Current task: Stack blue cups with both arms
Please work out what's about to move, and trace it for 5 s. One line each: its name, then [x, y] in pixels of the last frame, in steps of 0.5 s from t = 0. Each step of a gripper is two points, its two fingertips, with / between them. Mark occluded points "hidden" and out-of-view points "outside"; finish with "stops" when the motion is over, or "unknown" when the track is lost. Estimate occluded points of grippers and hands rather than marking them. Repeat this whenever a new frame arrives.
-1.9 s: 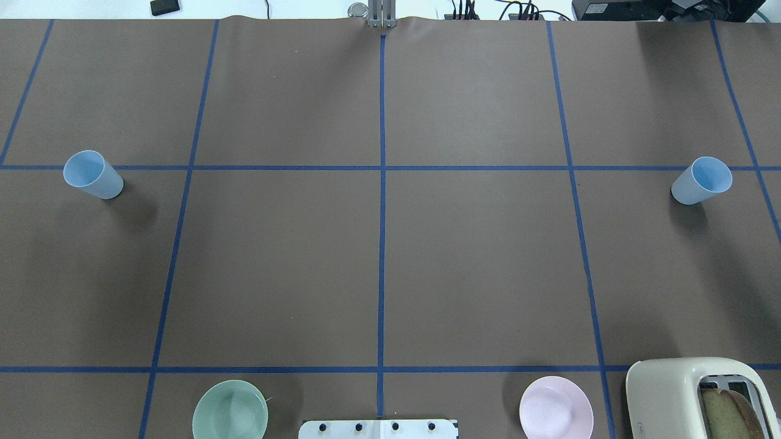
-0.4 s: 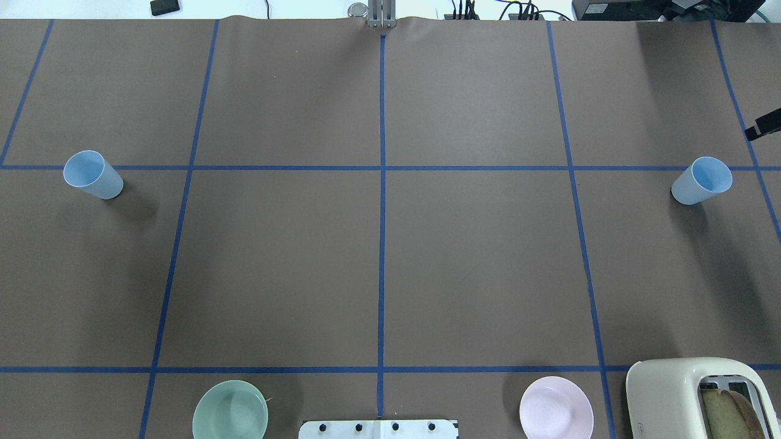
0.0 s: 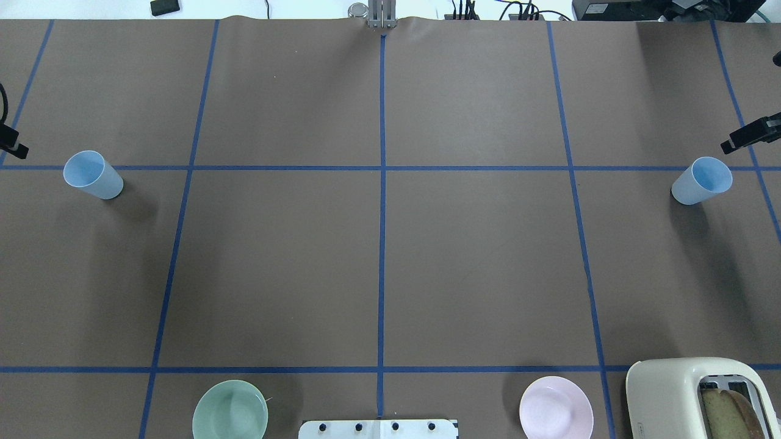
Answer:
light blue cup: [93, 174] [93, 174] [93, 174] [93, 174] [93, 174] [93, 174] [93, 174] [93, 174] [96, 178] [101, 167] [136, 136]
robot's left gripper: outside/[22, 153] [14, 151]/[59, 151] [24, 155]/[68, 154] [29, 161]/[72, 161] [38, 165]/[80, 166] [40, 166]/[82, 167] [43, 169]/[81, 170] [58, 177]/[85, 178] [74, 180]/[77, 180] [80, 170]/[81, 170] [109, 137]/[110, 137]
robot's right gripper: [726, 147]/[765, 137] [717, 146]/[756, 135] [718, 150]/[756, 140] [720, 153]/[758, 143] [719, 156]/[757, 145] [710, 161]/[746, 149] stops

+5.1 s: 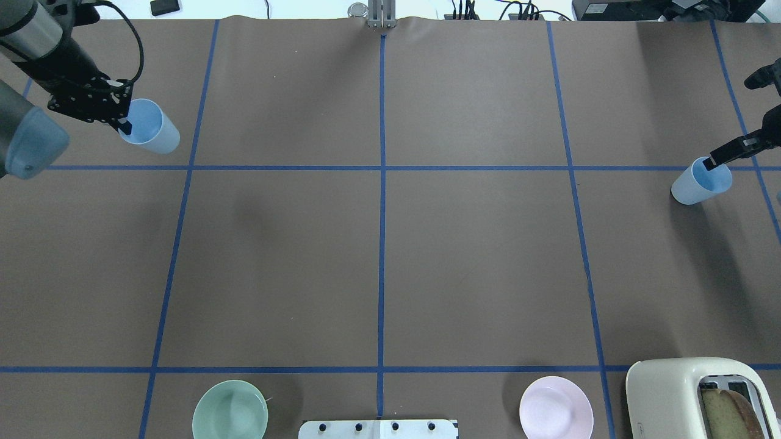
light blue cup: [149, 126] [238, 128] [303, 117] [339, 146] [369, 173] [375, 186] stops
robot's left gripper: [129, 131]/[130, 131] [219, 136]/[221, 135] [284, 122]/[285, 122] [321, 147]/[323, 147] [351, 175]/[352, 175] [357, 188]/[359, 188] [361, 190]/[362, 190] [357, 189]/[371, 189] [341, 175]/[379, 174] [293, 133]/[336, 128] [239, 104]/[282, 98]
robot's right gripper: [707, 165]/[743, 153] [708, 165]/[744, 153] [707, 165]/[743, 153] [708, 166]/[743, 154] [709, 167]/[745, 155] [710, 168]/[745, 156] [710, 168]/[746, 156] [710, 168]/[746, 156] [710, 168]/[746, 156] [715, 175]/[750, 163] [713, 180]/[738, 170]

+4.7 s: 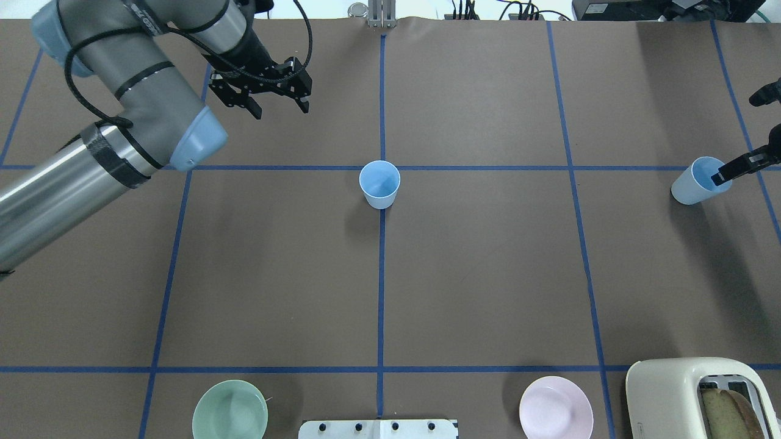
light blue cup: [702, 180] [699, 177] [696, 173] [677, 147] [633, 126] [553, 130] [462, 149] [409, 172] [393, 172] [378, 171] [378, 168]
robot's left gripper: [264, 115]/[307, 110] [214, 98]/[257, 92] [184, 89]/[228, 84] [137, 80]/[181, 77] [41, 74]/[87, 80] outside/[31, 103] outside/[6, 117] outside/[1, 121] stops
robot's right gripper: [716, 180]/[749, 167] [713, 178]/[729, 172] [713, 167]/[714, 167] [695, 143]/[697, 143] [656, 114]/[657, 113] [568, 128]/[570, 128] [480, 146]/[482, 145] [430, 168]/[432, 168] [409, 169]/[411, 169] [398, 163]/[400, 163] [398, 160]/[400, 160]

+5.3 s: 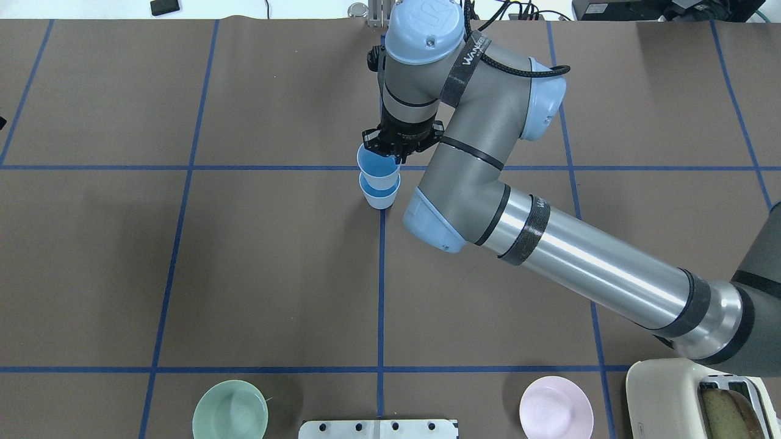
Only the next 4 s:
robot's right gripper: [399, 159]/[401, 159] [398, 159]/[402, 159] [385, 164]/[412, 160] [382, 143]/[430, 136] [456, 94]/[501, 91] [576, 69]/[621, 63] [692, 63]/[738, 59] outside outside

